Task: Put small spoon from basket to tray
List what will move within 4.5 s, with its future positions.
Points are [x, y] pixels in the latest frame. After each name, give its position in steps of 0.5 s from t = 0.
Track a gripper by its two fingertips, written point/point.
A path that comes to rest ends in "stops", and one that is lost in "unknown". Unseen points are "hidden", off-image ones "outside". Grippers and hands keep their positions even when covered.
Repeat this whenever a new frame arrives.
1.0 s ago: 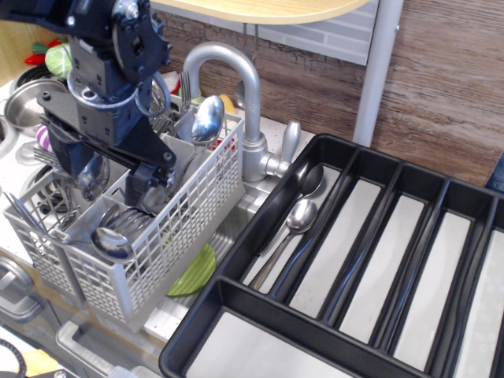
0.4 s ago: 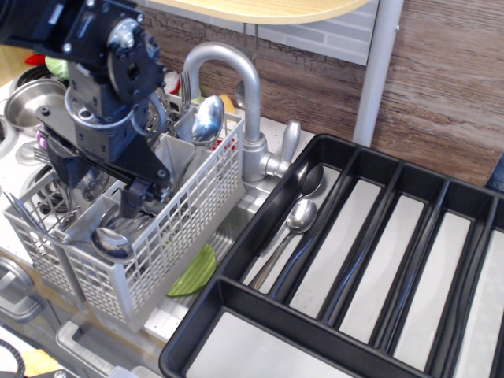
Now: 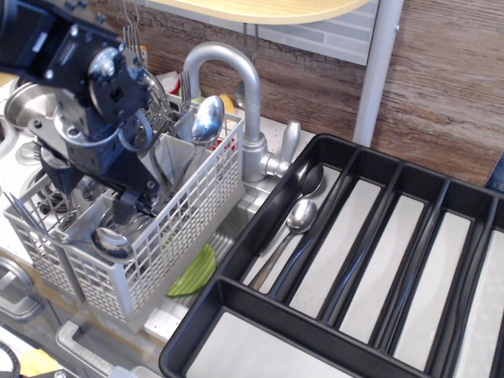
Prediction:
small metal spoon: [99, 226] [99, 226] [99, 226] [99, 231] [99, 239] [102, 199] [113, 128] [205, 100] [243, 158] [249, 193]
black robot gripper: [65, 193]/[121, 223] [67, 198]/[114, 224] [76, 204]/[103, 220] [82, 206]/[93, 212] [84, 214]/[94, 220] [82, 151]/[93, 157] [96, 62]/[107, 67] [193, 32]/[204, 36] [223, 99]/[235, 105] [228, 143]/[239, 149]

